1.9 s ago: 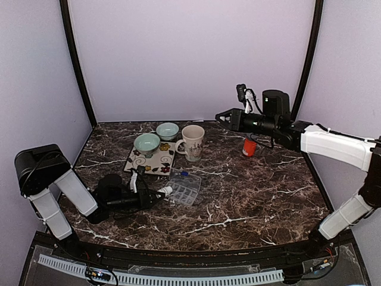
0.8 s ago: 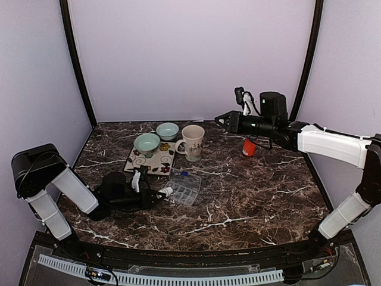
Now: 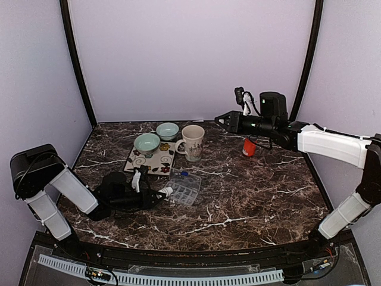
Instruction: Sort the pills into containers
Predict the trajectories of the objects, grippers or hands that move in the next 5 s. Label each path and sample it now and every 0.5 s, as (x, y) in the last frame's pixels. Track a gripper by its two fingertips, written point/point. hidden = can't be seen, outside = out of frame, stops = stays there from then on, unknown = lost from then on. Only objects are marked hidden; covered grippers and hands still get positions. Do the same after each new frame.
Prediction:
white pill bottle: (166, 192) (165, 192) (165, 193) (165, 193) (164, 193) (164, 193) (165, 193) (165, 193) (165, 193) (165, 191) (166, 182)

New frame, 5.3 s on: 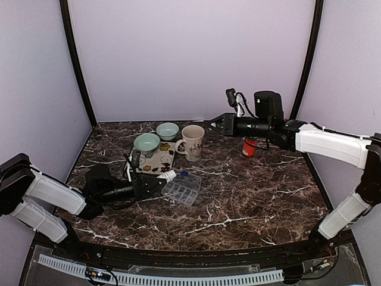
white pill bottle: (167, 176) (162, 159) (158, 144) (160, 142) (162, 140) (163, 138) (164, 138) (164, 138) (165, 136) (165, 134) (165, 132)
white bottle cap: (213, 125) (202, 122) (190, 119) (184, 125) (178, 131) (175, 132) (174, 132) (174, 133) (174, 130) (174, 128) (174, 126)
robot's left gripper: (163, 180)/(165, 181) (157, 156)/(157, 156) (157, 148)/(154, 147) (160, 142)/(156, 141) (162, 143)/(157, 141) (162, 143)/(157, 141) (163, 142)/(159, 141) (164, 143)/(160, 141) (164, 141)/(160, 139) (164, 140)/(160, 138) (165, 137)/(160, 134)
robot's right gripper: (208, 124)/(211, 125) (197, 118)/(200, 118) (184, 120)/(187, 120) (176, 132)/(179, 132) (173, 133)/(176, 133) (171, 133)/(175, 133) (170, 134)/(173, 134) (170, 134)/(173, 134) (169, 131)/(173, 131) (170, 130)/(172, 130) (170, 127)/(173, 127)

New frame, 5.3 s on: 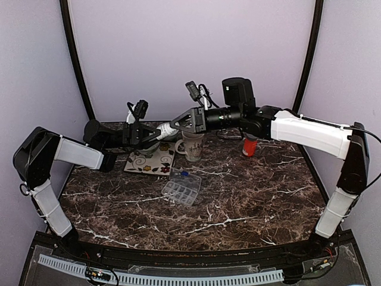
white pill bottle: (165, 130) (165, 128) (165, 126) (166, 125) (166, 124) (167, 124) (169, 122) (170, 120) (170, 116) (171, 110) (171, 106)
white bottle cap: (174, 125) (175, 124) (176, 122) (175, 119) (176, 117) (176, 116) (177, 115) (177, 112) (178, 108) (178, 101) (178, 97)
robot's left gripper: (165, 136)/(160, 133) (165, 133)/(160, 130) (165, 130)/(161, 127) (167, 131)/(162, 128) (168, 129)/(163, 126) (169, 130)/(164, 127) (170, 129)/(165, 126) (171, 125)/(166, 123) (172, 120)/(168, 120) (172, 113)/(169, 113) (172, 109)/(171, 110)
robot's right gripper: (170, 126)/(173, 126) (171, 125)/(174, 125) (171, 123)/(174, 122) (171, 121)/(174, 120) (171, 116)/(173, 116) (172, 116)/(174, 117) (173, 115)/(175, 116) (173, 112)/(176, 113) (173, 108)/(175, 109) (173, 103)/(176, 104) (173, 98)/(175, 100)

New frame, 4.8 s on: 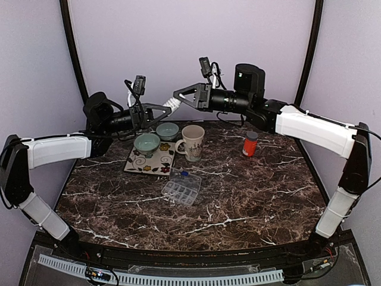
white pill bottle: (171, 106) (171, 108) (171, 113) (168, 114) (167, 111) (166, 108) (166, 105) stops
white bottle cap: (178, 97) (178, 99) (177, 104) (175, 105) (174, 103) (173, 99) (172, 96) stops
robot's left gripper: (172, 110)/(171, 110) (172, 111)/(172, 112) (170, 117)/(172, 119) (166, 117)/(166, 118) (165, 114)/(164, 114) (166, 112)/(164, 111) (167, 107)/(164, 106) stops
robot's right gripper: (173, 99)/(175, 100) (173, 100)/(176, 102) (172, 107)/(175, 109) (170, 108)/(173, 110) (169, 106)/(172, 107) (168, 102)/(171, 103) (167, 96)/(170, 97) (166, 93)/(170, 94) (164, 95)/(168, 96) (163, 96)/(167, 97) (161, 101)/(166, 103)

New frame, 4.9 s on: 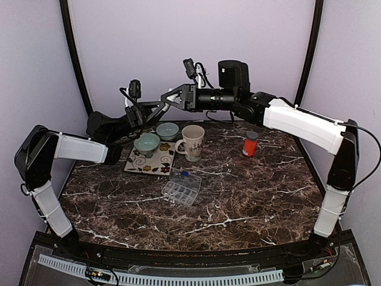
white pill bottle: (166, 104) (165, 98) (163, 90) (161, 90) (160, 92) (161, 94) (161, 96) (162, 97) (163, 98) stops
white bottle cap: (171, 96) (170, 90) (167, 82) (166, 82) (165, 84) (166, 86) (167, 88) (168, 90) (169, 91) stops
robot's left gripper: (167, 105)/(163, 103) (168, 105)/(164, 104) (163, 96)/(159, 94) (162, 95)/(158, 93) (161, 97)/(156, 96) (161, 101)/(157, 100) (162, 103)/(157, 102) (162, 103)/(157, 102) (163, 104)/(158, 103) stops
robot's right gripper: (161, 101)/(166, 102) (162, 103)/(168, 104) (158, 133)/(164, 134) (163, 142)/(169, 143) (187, 128)/(194, 130) (191, 97)/(199, 99) (182, 94)/(190, 96) (178, 87)/(186, 89) (171, 87)/(179, 89) (169, 88)/(178, 90) (167, 89)/(175, 91)

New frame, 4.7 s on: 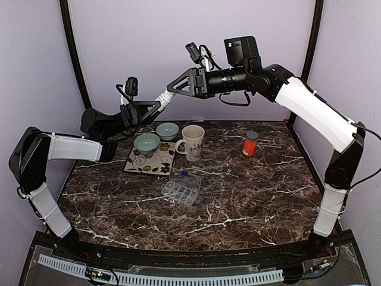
white pill bottle: (164, 100) (164, 101) (164, 102) (165, 102) (165, 102) (165, 102) (165, 103) (166, 102) (167, 100) (169, 97) (171, 95)
white bottle cap: (170, 93) (170, 94) (170, 95) (171, 95) (171, 95) (171, 95) (171, 96) (172, 95) (173, 93) (175, 91) (177, 88)
robot's left gripper: (164, 105)/(159, 104) (165, 107)/(161, 105) (166, 107)/(161, 106) (166, 108)/(162, 107) (166, 108)/(162, 107) (167, 106)/(162, 106) (167, 107)/(163, 106) (167, 106)/(163, 105) (169, 103)/(164, 101) (171, 102)/(166, 100) (173, 99)/(168, 96)
robot's right gripper: (168, 89)/(176, 91) (167, 90)/(175, 91) (166, 91)/(175, 93) (166, 91)/(174, 93) (166, 92)/(173, 94) (167, 93)/(173, 94) (168, 93)/(173, 94) (169, 91)/(172, 92) (171, 89)/(174, 90) (173, 89)/(176, 90) (175, 84)/(177, 86)

